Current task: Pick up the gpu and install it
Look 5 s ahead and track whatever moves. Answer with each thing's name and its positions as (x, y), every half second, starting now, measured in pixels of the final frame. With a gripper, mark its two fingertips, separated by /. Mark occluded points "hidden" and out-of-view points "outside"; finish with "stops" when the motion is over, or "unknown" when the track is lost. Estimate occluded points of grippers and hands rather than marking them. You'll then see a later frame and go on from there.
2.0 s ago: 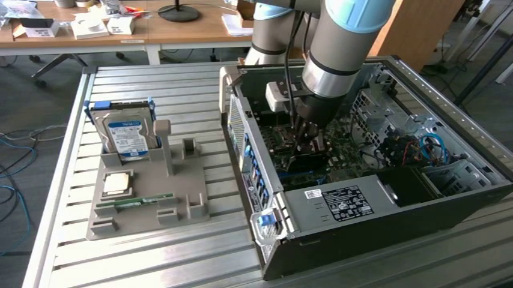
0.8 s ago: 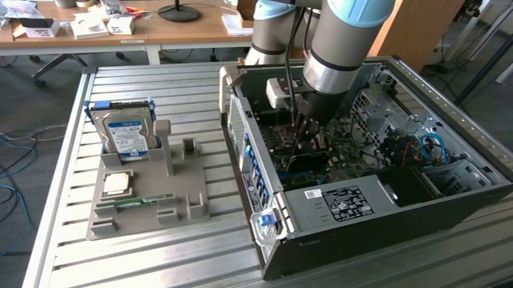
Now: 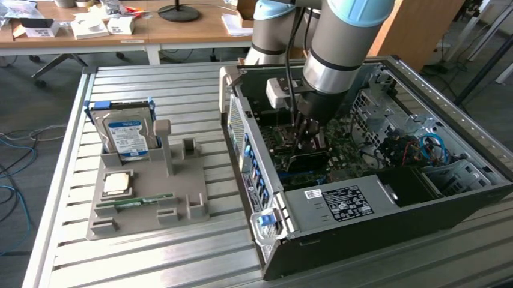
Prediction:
gripper: (298, 150)/(298, 150) (298, 148)/(298, 148) (298, 147)/(298, 147) (297, 147)/(297, 148) (296, 147)/(296, 148) (293, 148)/(293, 148) (289, 148)/(289, 148) (286, 149)/(286, 149) (284, 149)/(284, 149) stops

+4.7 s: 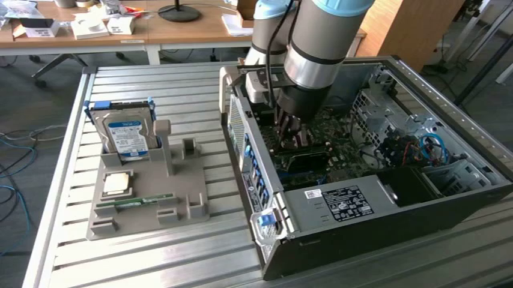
gripper: (281, 149)/(281, 149) (279, 149)/(279, 149) (277, 150)/(277, 150) (275, 150)/(275, 150) (272, 150)/(272, 151) (270, 151)/(270, 151) (268, 151)/(268, 151) stops

